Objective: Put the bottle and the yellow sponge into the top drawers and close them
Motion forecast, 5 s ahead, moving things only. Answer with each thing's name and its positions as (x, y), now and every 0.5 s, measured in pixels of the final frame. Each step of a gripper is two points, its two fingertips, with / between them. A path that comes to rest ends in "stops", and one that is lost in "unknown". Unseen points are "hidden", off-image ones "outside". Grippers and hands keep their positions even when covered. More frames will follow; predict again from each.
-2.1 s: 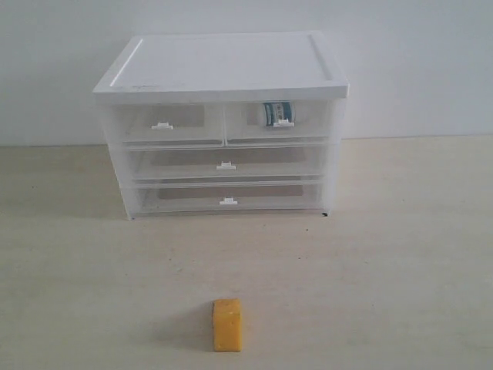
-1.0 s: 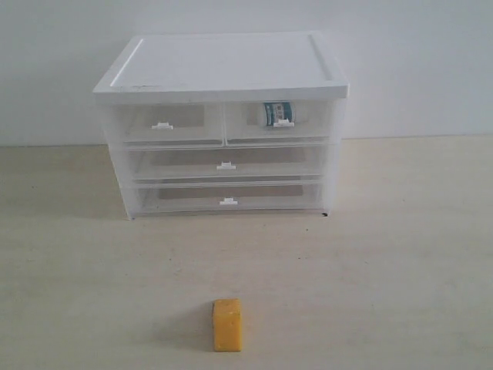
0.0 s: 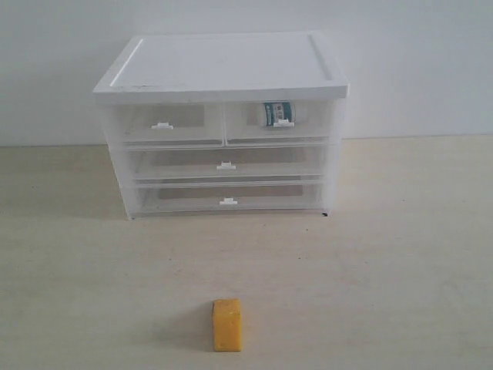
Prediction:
robot's left gripper: outside outside outside outside (34, 124)/(38, 124) (117, 157)/(120, 157) (169, 152)/(177, 154) (120, 135)/(185, 147) (123, 148)/(186, 151) (124, 117)/(182, 118) (130, 139)/(185, 141)

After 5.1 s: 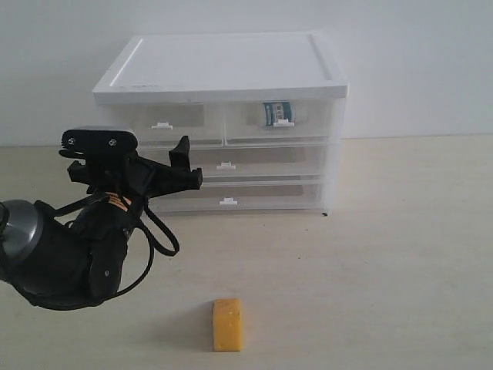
small clear plastic drawer: (167, 120) (167, 120) (167, 120) (167, 120) (167, 120) (167, 120) (167, 120) (165, 123) (155, 133) (149, 143) (144, 151)
robot's left gripper: (130, 138)/(186, 141) (128, 130)/(184, 132) (146, 123)/(162, 123) (147, 123)/(160, 124) (133, 116)/(185, 117) (142, 130)/(176, 130) (143, 124)/(181, 126) (152, 122)/(174, 123) (141, 141)/(164, 142) (133, 164)/(158, 166) (121, 170)/(164, 172)

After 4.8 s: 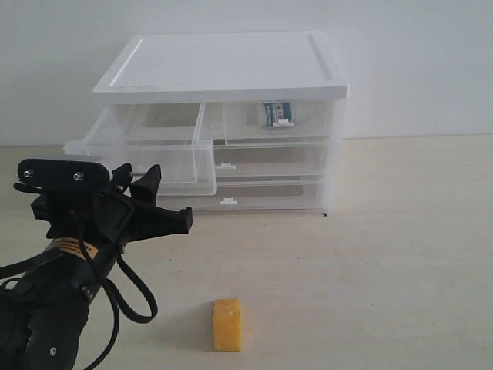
yellow sponge wedge: (226, 325) (226, 325) (226, 325) (226, 325) (226, 325) (226, 325) (226, 325) (226, 325) (226, 325) (226, 325) (224, 313)
robot's left gripper: (133, 169)/(157, 171) (120, 182)/(179, 186) (112, 218)/(169, 229) (210, 304)/(237, 335) (159, 360)/outside (196, 315)/(269, 354) (197, 293)/(268, 306) (211, 305)/(257, 313) (209, 307)/(259, 316) (207, 316)/(257, 327) (217, 317)/(245, 324)

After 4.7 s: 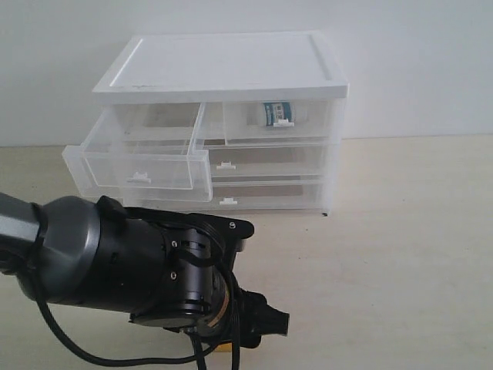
yellow sponge wedge: (226, 325) (223, 304) (219, 283) (215, 261) (123, 131) (123, 126) (146, 140) (152, 147) stops
robot's left gripper: (207, 319)/(256, 329) (218, 315)/(245, 325) (244, 311)/(269, 336) (207, 239)/(223, 274) (117, 111)/(120, 141) (133, 115)/(127, 139) (146, 129)/(141, 150) (150, 113)/(148, 143) (142, 71)/(142, 112) (129, 95)/(124, 131) (131, 133)/(116, 172)

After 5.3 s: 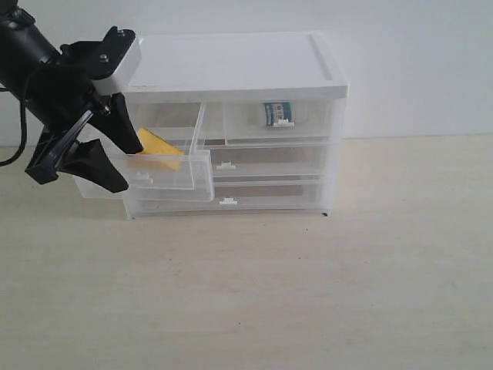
yellow sponge wedge: (154, 150) (156, 152) (161, 149) (164, 127) (166, 126) (166, 126) (171, 116) stops
small clear plastic drawer: (144, 153) (143, 155) (153, 150) (161, 132) (163, 130) (163, 130) (167, 120) stops
robot's left gripper: (136, 149)/(121, 185) (136, 164)/(131, 177) (146, 158)/(145, 162) (152, 126)/(152, 130) (151, 104)/(153, 135) (123, 115)/(122, 122) (139, 119)/(140, 121) (126, 99)/(128, 101) (21, 76)/(24, 77) outside outside

